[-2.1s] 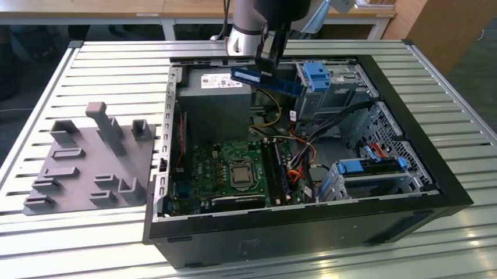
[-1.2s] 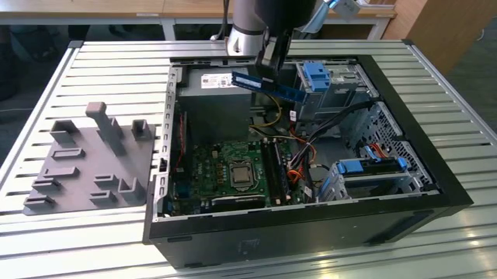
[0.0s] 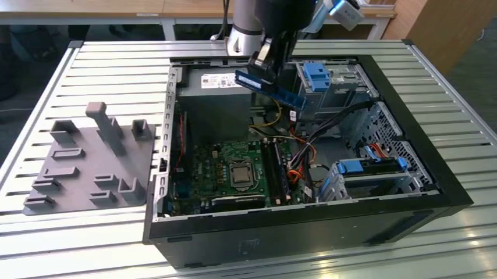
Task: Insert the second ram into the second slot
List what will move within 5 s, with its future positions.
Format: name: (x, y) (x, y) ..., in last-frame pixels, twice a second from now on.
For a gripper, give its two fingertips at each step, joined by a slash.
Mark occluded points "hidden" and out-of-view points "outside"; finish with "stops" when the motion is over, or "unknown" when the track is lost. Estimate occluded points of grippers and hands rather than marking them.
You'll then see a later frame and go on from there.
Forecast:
blue RAM stick: (270, 90) (271, 91) (271, 92) (272, 93) (272, 94) (273, 96) (273, 97) (273, 97) stops

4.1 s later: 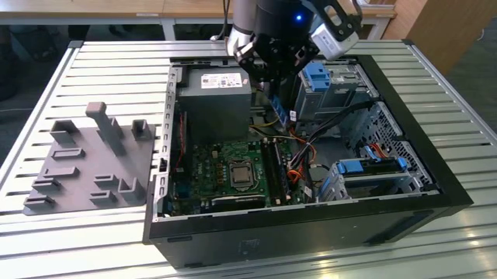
blue RAM stick: (273, 99) (274, 100) (274, 101) (274, 102) (274, 105) (274, 110) (274, 116) (274, 121) (274, 127) (274, 132) (274, 136)
gripper: (272, 103)/(270, 103) (272, 103)/(270, 103) (272, 103)/(270, 103) (272, 103)/(270, 103) (272, 105)/(270, 106) (272, 110)/(270, 110) (272, 114)/(270, 115) (272, 119)/(270, 119) (272, 123)/(270, 124) (272, 127)/(270, 127) (272, 130)/(270, 130)

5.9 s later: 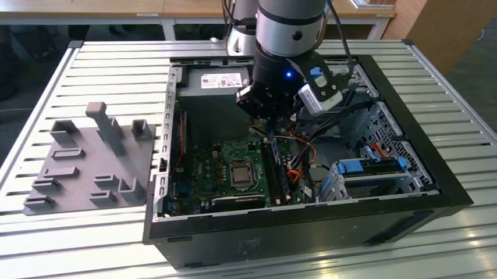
blue RAM stick: (274, 143) (274, 145) (274, 147) (274, 150) (274, 152) (274, 154) (274, 156) (274, 159) (273, 160) stops
gripper: (271, 135)/(269, 135) (271, 136)/(269, 137) (271, 138)/(269, 138) (272, 141)/(270, 141) (271, 143)/(269, 144) (271, 146)/(269, 147) (271, 149)/(269, 150) (271, 152)/(269, 152) (271, 152)/(269, 153) (271, 154)/(269, 154) (271, 157)/(269, 157)

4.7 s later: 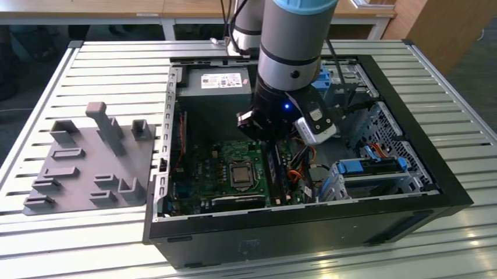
gripper: (271, 155)/(269, 155) (271, 158)/(269, 158) (271, 158)/(269, 159) (271, 160)/(269, 160) (271, 163)/(269, 163) (271, 165)/(269, 165) (272, 166)/(270, 166) stops

